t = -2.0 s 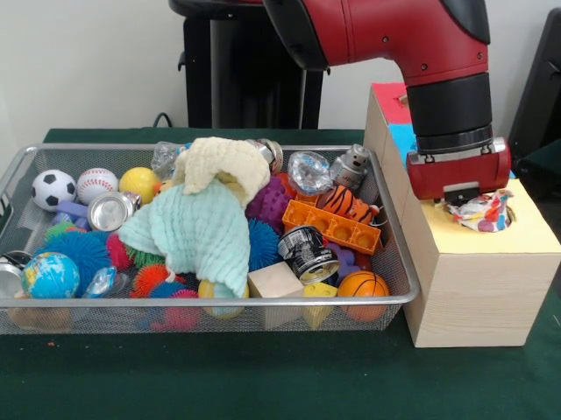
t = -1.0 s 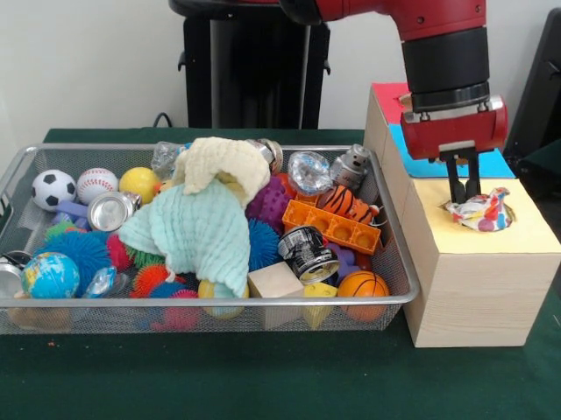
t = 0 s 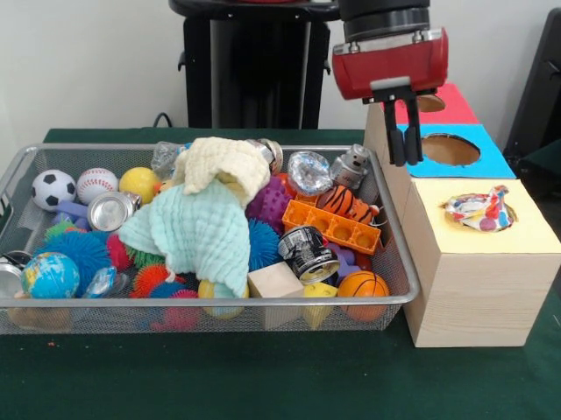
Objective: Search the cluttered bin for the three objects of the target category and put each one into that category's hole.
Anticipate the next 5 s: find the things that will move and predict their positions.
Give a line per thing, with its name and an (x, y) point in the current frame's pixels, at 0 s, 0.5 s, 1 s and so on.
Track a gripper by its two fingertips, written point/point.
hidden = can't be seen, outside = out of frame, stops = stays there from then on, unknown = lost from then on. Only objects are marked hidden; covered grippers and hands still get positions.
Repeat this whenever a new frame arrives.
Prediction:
crumpled polka-dot paper: (479, 211) (479, 211) (479, 212) (479, 212) (479, 211) (479, 211) (480, 210) (482, 208) (484, 208) (489, 211) (493, 211)
gripper: (402, 164)/(402, 164) (459, 160)/(459, 160) (503, 188)/(503, 188) (509, 220)/(509, 220) (470, 236)/(470, 236) (470, 236)/(470, 236) (468, 234)/(468, 234) (458, 217)/(458, 217) (454, 217)/(454, 217) (468, 223)/(468, 223) (484, 215)/(484, 215)

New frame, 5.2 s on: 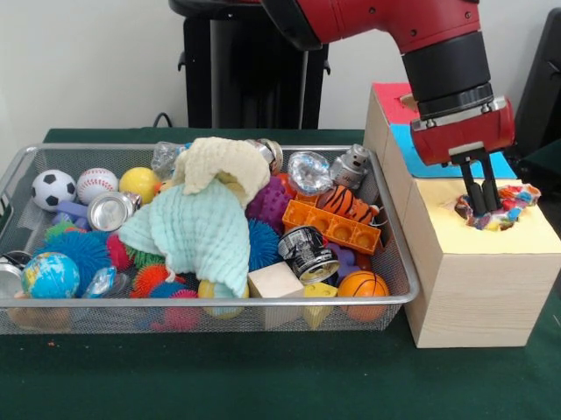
crumpled polka-dot paper: (494, 210) (489, 217) (487, 224) (487, 231) hidden hidden hidden hidden hidden hidden hidden
gripper: (483, 213)/(483, 213) (492, 244)/(492, 244) (496, 252)/(496, 252) (484, 261)/(484, 261) (468, 275)/(468, 275) (468, 276)/(468, 276) (463, 278)/(463, 278) (461, 279)/(461, 279) (464, 277)/(464, 277) (466, 275)/(466, 275) (468, 273)/(468, 273)

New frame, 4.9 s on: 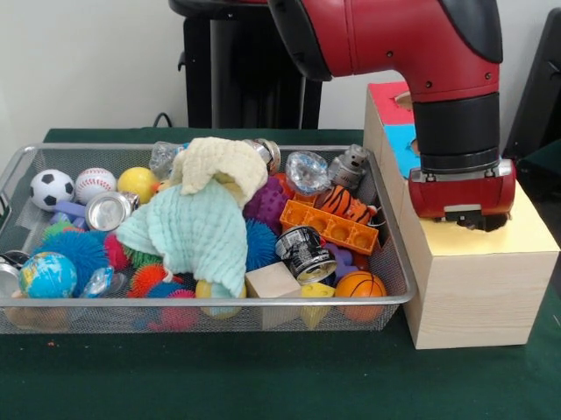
gripper: (467, 273)/(467, 273) (467, 271)/(467, 271) (469, 267)/(469, 267) (474, 261)/(474, 261) (473, 256)/(473, 256) (475, 251)/(475, 251) (478, 231)/(478, 231) (486, 204)/(486, 204) (484, 181)/(484, 181) (481, 146)/(481, 146) (448, 134)/(448, 134)

